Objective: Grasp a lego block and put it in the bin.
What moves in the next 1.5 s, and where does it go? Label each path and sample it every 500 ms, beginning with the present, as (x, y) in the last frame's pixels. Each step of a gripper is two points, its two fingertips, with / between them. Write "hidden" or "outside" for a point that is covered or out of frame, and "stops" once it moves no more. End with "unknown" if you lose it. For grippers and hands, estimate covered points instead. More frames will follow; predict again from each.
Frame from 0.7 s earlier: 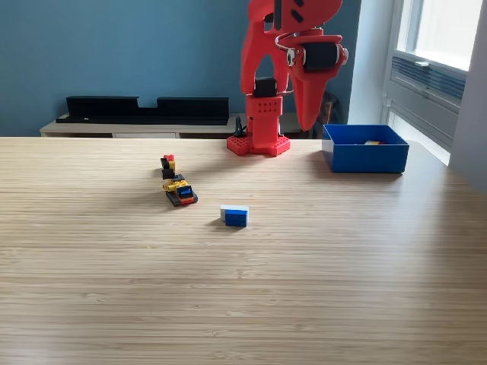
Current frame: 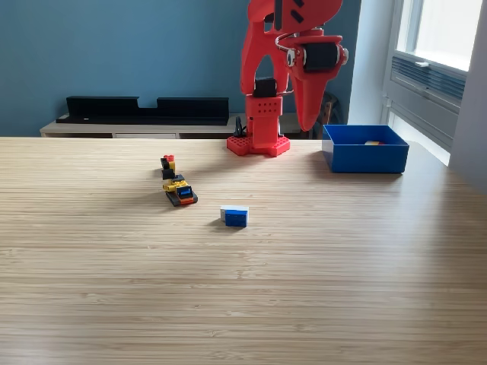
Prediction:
gripper: (306, 132)/(306, 132) (303, 132)/(303, 132) (269, 133)/(269, 133) (196, 138)/(196, 138)

